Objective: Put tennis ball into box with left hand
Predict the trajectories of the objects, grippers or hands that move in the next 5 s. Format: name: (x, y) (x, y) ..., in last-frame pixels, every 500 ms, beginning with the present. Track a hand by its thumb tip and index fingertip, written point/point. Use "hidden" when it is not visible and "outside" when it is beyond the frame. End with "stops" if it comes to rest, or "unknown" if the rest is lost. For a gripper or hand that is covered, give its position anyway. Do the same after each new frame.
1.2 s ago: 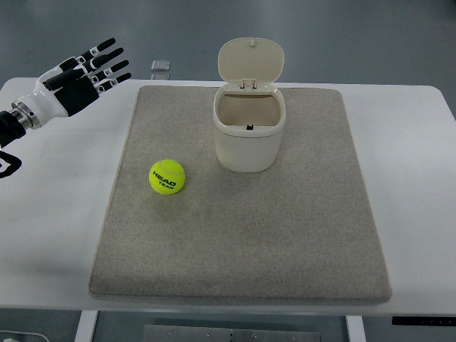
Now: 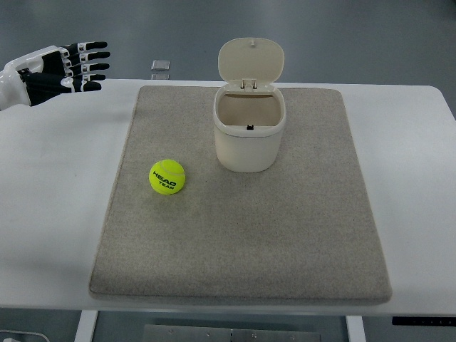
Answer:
yellow tennis ball: (167, 177) (167, 177) (167, 177) (165, 177) (162, 176) (162, 170) (159, 164) (158, 161) (156, 150) (194, 121) (229, 99)
white and black robot hand: (100, 87)/(106, 44) (115, 127)/(135, 88) (129, 168)/(163, 133) (143, 198)/(185, 169) (152, 194)/(185, 173) (152, 190)/(187, 166) (147, 184)/(185, 157) (145, 177)/(180, 153) (142, 163)/(175, 142) (176, 132)/(216, 115) (209, 107)/(254, 95)

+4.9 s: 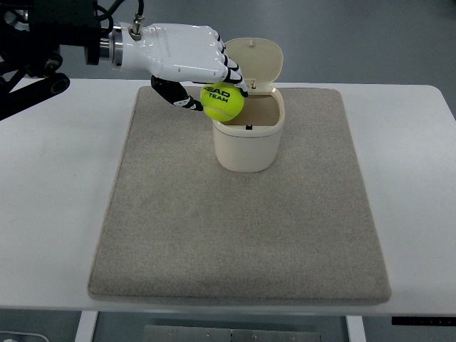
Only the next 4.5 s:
yellow tennis ball: (222, 100) (251, 96) (247, 97) (248, 108) (249, 120) hidden hidden hidden hidden hidden
white and black robot hand: (202, 108)/(247, 95) (232, 103)/(276, 92) (228, 104)/(271, 93) (218, 104)/(264, 90) (207, 103)/(256, 88) (159, 108)/(208, 83) (144, 116)/(172, 45) (103, 57)/(106, 0) (76, 41)/(83, 5) (67, 28)/(85, 12)

